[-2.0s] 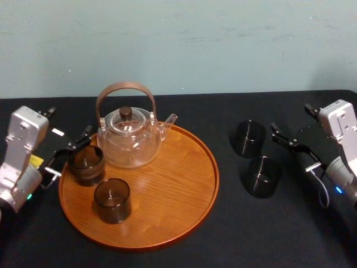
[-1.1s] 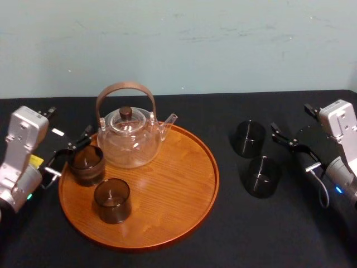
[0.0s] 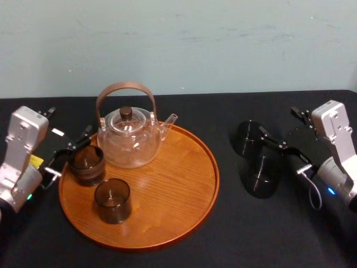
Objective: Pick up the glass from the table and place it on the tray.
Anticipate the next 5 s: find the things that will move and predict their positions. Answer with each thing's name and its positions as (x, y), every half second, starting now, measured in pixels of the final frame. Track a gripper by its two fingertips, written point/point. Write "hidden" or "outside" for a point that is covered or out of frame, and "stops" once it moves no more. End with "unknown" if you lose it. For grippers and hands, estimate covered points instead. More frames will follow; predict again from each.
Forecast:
smoky glass cup: (262, 177) (262, 177) (262, 177) (262, 177) (262, 177) (262, 177) (262, 176) (261, 176) (261, 175) (261, 175) (254, 175)
robot's right gripper: (262, 127)/(292, 110) (262, 142)/(292, 123) (260, 165)/(289, 145) (259, 179)/(287, 160) (261, 184)/(289, 166) (260, 185)/(287, 169) (251, 181)/(277, 165) (243, 179)/(268, 163) stops

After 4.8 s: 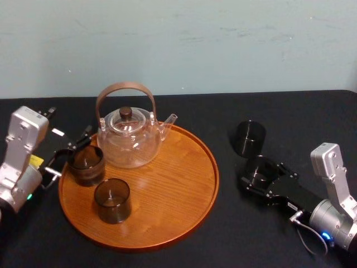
smoky glass cup: (261, 175) (244, 173) (226, 171) (205, 173) (182, 181) (169, 190) (162, 196) (157, 201) (156, 203) stops
robot's right gripper: (244, 178)/(266, 163) (241, 175)/(263, 160) (217, 173)/(238, 153) (188, 179)/(207, 156) (164, 189)/(183, 165) (152, 198)/(171, 173) (145, 204)/(163, 179) (142, 209)/(159, 184) (141, 210)/(159, 185) (141, 211)/(160, 183) (142, 209)/(161, 181)

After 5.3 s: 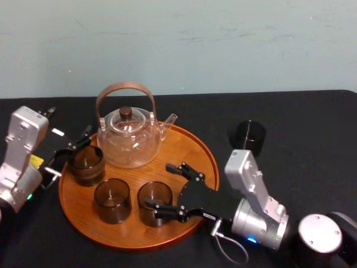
robot's right gripper: (146, 197)/(166, 166) (168, 181)/(190, 152) (220, 165)/(245, 142) (256, 154)/(284, 137) (256, 147)/(284, 133) (248, 141)/(273, 127) (247, 141)/(273, 127) (247, 137)/(272, 125) (241, 136)/(266, 124) (237, 136)/(261, 125) (236, 136)/(260, 124)

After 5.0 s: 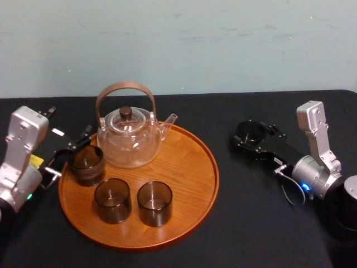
smoky glass cup: (249, 139) (250, 139) (250, 139) (250, 138) (250, 138) (250, 138) (250, 132) (235, 136) (217, 143) (204, 146) (192, 149)
robot's right gripper: (236, 136)/(260, 124) (237, 135)/(259, 125) (238, 135)/(259, 125) (238, 135)/(259, 125) (238, 135)/(259, 125) (238, 135)/(259, 125) (239, 128)/(261, 117) (222, 134)/(243, 120) (203, 144)/(223, 127) (189, 145)/(208, 128) (179, 150)/(197, 132)

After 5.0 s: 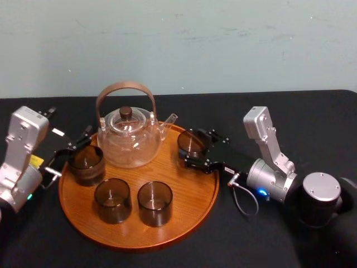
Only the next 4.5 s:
smoky glass cup: (192, 149) (188, 153) (185, 156) stops
robot's right gripper: (179, 150)/(197, 132) (175, 155)/(193, 137) (172, 158)/(190, 139) (172, 158)/(190, 140) (172, 161)/(192, 141) (176, 152)/(196, 132) (179, 146)/(200, 125) (198, 131)/(220, 110) (234, 121)/(260, 102) (268, 118)/(296, 105)

